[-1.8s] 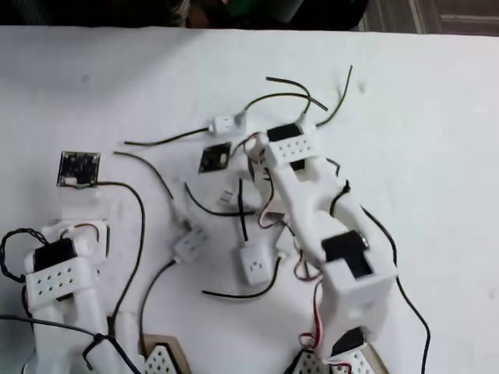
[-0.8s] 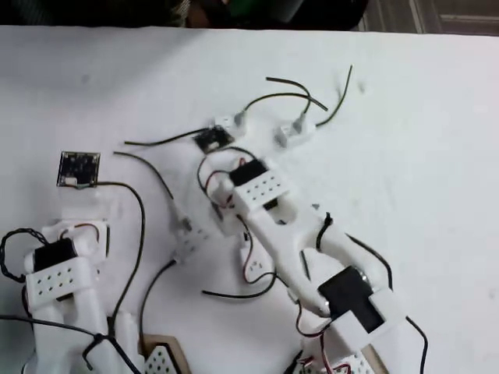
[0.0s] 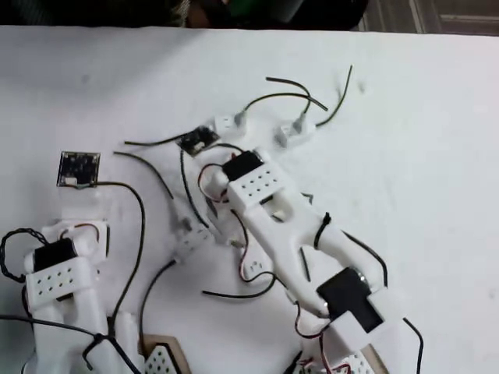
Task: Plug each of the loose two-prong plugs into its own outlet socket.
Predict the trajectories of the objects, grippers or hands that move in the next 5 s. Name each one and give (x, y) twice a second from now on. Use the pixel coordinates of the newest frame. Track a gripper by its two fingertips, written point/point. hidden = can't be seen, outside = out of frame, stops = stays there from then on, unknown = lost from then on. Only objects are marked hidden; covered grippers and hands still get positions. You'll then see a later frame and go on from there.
white plug with black cord: (218, 231) (207, 228) (196, 225) (189, 219) (202, 215) (214, 210) (214, 216) (205, 228) (199, 237) (203, 235) (207, 232)
left gripper: (87, 234)/(95, 234) (87, 234)/(95, 234) (87, 234)/(95, 234) (87, 234)/(95, 234) (88, 234)/(96, 234) (89, 234)/(96, 234) (105, 221)/(113, 220) (133, 199)/(139, 198) (148, 184)/(155, 184) (119, 199)/(126, 198) (89, 213)/(96, 213)
right gripper: (218, 239)/(228, 230) (204, 238)/(216, 228) (193, 235)/(205, 225) (186, 228)/(198, 219) (199, 225)/(211, 216) (212, 223)/(224, 214) (211, 228)/(224, 219) (200, 238)/(215, 229) (192, 246)/(208, 237) stops

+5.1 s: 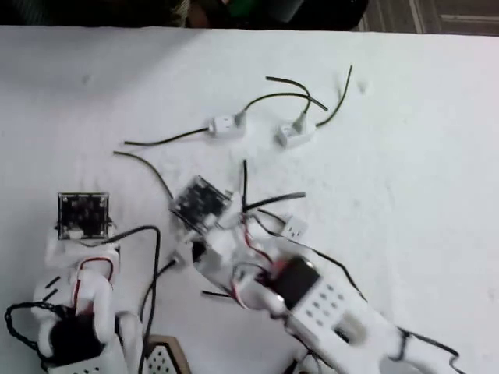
white plug with black cord: (207, 231) (195, 224) (193, 222) (200, 222) (199, 222) (198, 222) (198, 222) (198, 223) (197, 225) stops
left gripper: (83, 216)/(90, 216) (95, 236)/(102, 236) (104, 244)/(111, 245) (108, 252)/(115, 253) stops
right gripper: (195, 245)/(209, 235) (188, 234)/(200, 224) (186, 231)/(199, 221) (193, 231)/(205, 221) (192, 231)/(205, 221) (192, 231)/(205, 221) (192, 232)/(204, 221) (191, 232)/(204, 222) stops

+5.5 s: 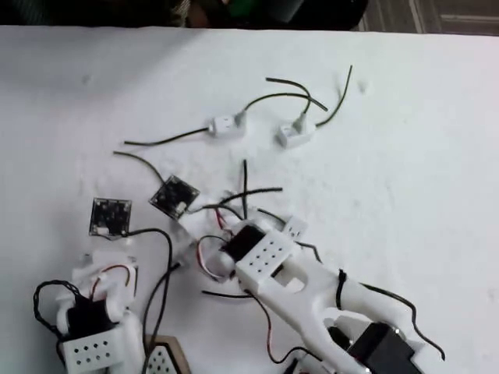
white plug with black cord: (198, 231) (218, 200) (239, 174) (259, 166) (279, 158) (291, 152) stops
white outlet socket with black cord: (194, 246) (204, 214) (217, 187) (240, 177) (264, 167) (278, 161) stops
left gripper: (108, 254)/(115, 255) (108, 254)/(115, 255) (109, 254)/(116, 255) (110, 254)/(117, 256) (112, 255)/(118, 258) (121, 250)/(127, 255) (139, 238)/(147, 247) (158, 226)/(168, 238) (213, 219)/(234, 237) (237, 240)/(254, 254) (234, 245)/(251, 256)
right gripper: (192, 238)/(203, 227) (210, 209)/(223, 198) (227, 186)/(242, 175) (246, 185)/(265, 175) (264, 184)/(287, 175) (288, 191)/(312, 185) (320, 212)/(340, 210) (352, 233)/(369, 235) (369, 234)/(385, 238) stops

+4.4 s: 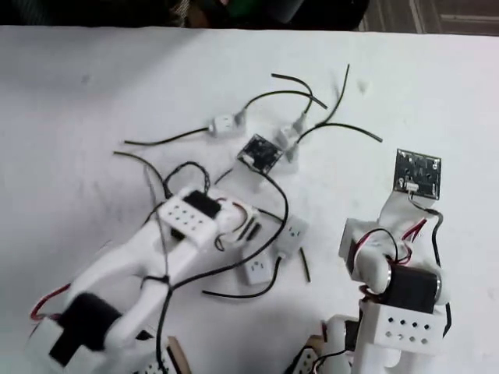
white outlet socket with straight black cord: (255, 260) (255, 260) (221, 243) (185, 236) (152, 262) (159, 277) (161, 277) (168, 267) (179, 252) (188, 236) (192, 237)
left gripper: (236, 238)/(253, 252) (239, 249)/(257, 259) (211, 230)/(227, 244) (180, 222)/(193, 238) (146, 250)/(159, 267) (145, 268)/(159, 288) (144, 266)/(162, 296) (153, 258)/(171, 288) (167, 246)/(184, 269) (179, 233)/(195, 251) (180, 224)/(209, 245)

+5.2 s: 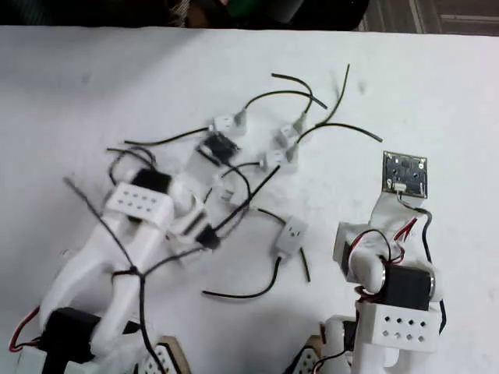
white plug with black cord: (176, 204) (176, 204) (176, 204) (176, 204) (176, 204) (190, 207) (214, 212) (240, 210) (267, 203) (261, 202) (237, 206)
left gripper: (179, 222)/(216, 246) (90, 192)/(131, 206) (83, 216)/(122, 225) (76, 240)/(114, 245) (76, 240)/(114, 245) (87, 234)/(119, 240) (106, 224)/(126, 231) (117, 216)/(132, 222) (124, 209)/(136, 214) (113, 184)/(121, 185) (104, 155)/(109, 155)
right gripper: (361, 238)/(377, 242) (309, 235)/(329, 227) (237, 222)/(257, 210) (165, 210)/(185, 194) (170, 211)/(184, 200) (185, 215)/(198, 205) (208, 220)/(221, 210) (232, 217)/(247, 207) (258, 208)/(274, 199) (252, 206)/(268, 198) (227, 208)/(243, 200)

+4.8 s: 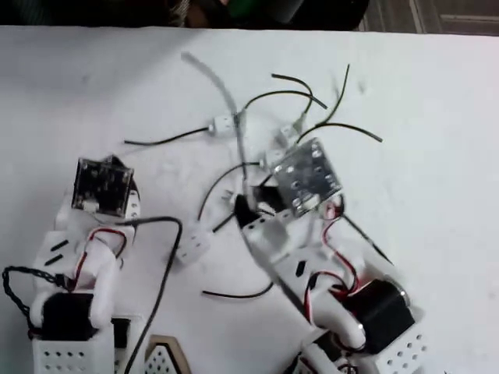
white plug with black cord: (250, 196) (216, 220) (213, 220) (208, 233) (209, 243) (212, 241) (204, 236) (193, 238) (187, 243) stops
left gripper: (109, 157)/(115, 156) (97, 153)/(101, 153) (135, 157)/(140, 157) (179, 175)/(184, 176) (194, 194)/(199, 196) (186, 200)/(191, 202) (117, 195)/(122, 196) (78, 200)/(84, 200) (81, 209)/(87, 209) stops
right gripper: (239, 197)/(257, 190) (207, 225)/(223, 215) (203, 223)/(218, 213) (197, 235)/(213, 226) (198, 246)/(214, 236) (199, 240)/(216, 232) (189, 231)/(207, 226) (177, 236)/(196, 230) (170, 243)/(190, 235) (172, 242)/(191, 234) (176, 248)/(193, 238)

